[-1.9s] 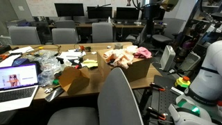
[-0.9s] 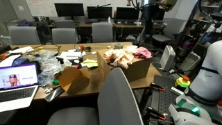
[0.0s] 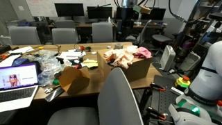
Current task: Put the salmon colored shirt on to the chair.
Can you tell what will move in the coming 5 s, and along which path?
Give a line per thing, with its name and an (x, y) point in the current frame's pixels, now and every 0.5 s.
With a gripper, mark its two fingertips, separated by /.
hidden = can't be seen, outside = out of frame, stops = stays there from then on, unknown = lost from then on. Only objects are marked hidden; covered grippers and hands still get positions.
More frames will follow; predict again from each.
gripper: (128, 36)/(121, 38) (128, 40)/(120, 42) (126, 45)/(118, 47) (122, 46)/(114, 48) (121, 51)/(112, 52) (122, 54)/(113, 56) (122, 56)/(113, 58) (121, 57)/(115, 59) (118, 58)/(117, 59) (118, 54)/(117, 54) (118, 40)/(117, 40)

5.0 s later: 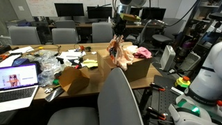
salmon printed shirt: (120, 53) (118, 45) (117, 37) (118, 33) (120, 32) (116, 33) (123, 41) (127, 44) (129, 46) (126, 47) (124, 52)
gripper: (118, 40)/(117, 40) (121, 26)/(120, 26) (123, 15)/(122, 15) (127, 7)/(126, 7) outside outside outside (143, 5)/(143, 5) (142, 11)/(143, 11) (137, 14)/(137, 15) (132, 20)/(132, 21)

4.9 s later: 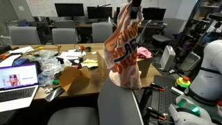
salmon printed shirt: (124, 51) (123, 57) (122, 63) (121, 71) (120, 76) (120, 80) stops
gripper: (133, 18)/(133, 18) (130, 26)/(130, 27) (130, 37)/(130, 38) (129, 49)/(129, 50) (128, 59)/(128, 60) (130, 65)/(130, 66) (130, 71)/(130, 71) (130, 71)/(130, 73) (129, 67)/(129, 74) (128, 63)/(127, 71) (125, 49)/(122, 55)

